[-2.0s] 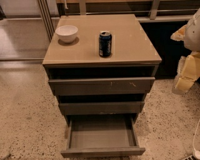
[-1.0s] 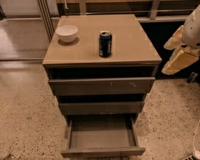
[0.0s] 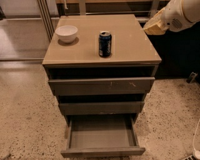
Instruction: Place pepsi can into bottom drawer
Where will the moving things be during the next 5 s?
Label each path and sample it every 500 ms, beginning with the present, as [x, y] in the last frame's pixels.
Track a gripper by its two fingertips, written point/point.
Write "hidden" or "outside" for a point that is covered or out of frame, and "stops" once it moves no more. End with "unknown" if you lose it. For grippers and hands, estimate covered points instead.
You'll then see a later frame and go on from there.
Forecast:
robot gripper with yellow fingers: [143, 29]/[145, 26] [141, 30]/[143, 27] [132, 32]/[135, 29] [121, 39]/[129, 29] [110, 46]/[123, 28] [106, 46]/[119, 30] [101, 46]/[115, 30] [99, 44]/[110, 30] [98, 42]/[104, 33] [99, 41]/[103, 34] [100, 41]/[104, 34]

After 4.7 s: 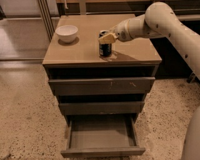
blue pepsi can: [106, 43] [107, 44] [107, 47] [107, 52] [106, 56] [109, 77] [113, 98] [115, 113] [114, 115] [113, 126] [112, 136]
robot gripper with yellow fingers: [99, 41]/[103, 34] [100, 42]/[104, 34] [101, 45]/[104, 35] [101, 50]/[103, 38] [100, 54]/[101, 42] [104, 77]/[105, 64] [108, 99]/[110, 86] [110, 114]/[112, 101] [109, 117]/[112, 103] [109, 128]/[111, 114] [109, 139]/[111, 126]

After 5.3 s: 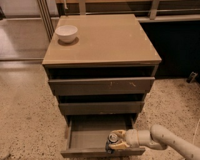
blue pepsi can: [112, 143] [112, 143] [112, 140] [110, 136] [110, 133] stops
robot gripper with yellow fingers: [109, 146]/[111, 133] [110, 146]/[111, 133] [109, 144]/[109, 131] [108, 140]/[108, 128] [107, 137]/[107, 126] [109, 136]/[109, 125] stops

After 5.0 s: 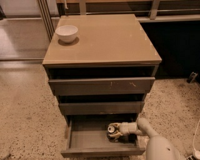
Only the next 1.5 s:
robot gripper with yellow fingers: [109, 135]/[109, 125] [109, 135]/[109, 125] [111, 140]/[111, 122] [112, 144]/[112, 119]

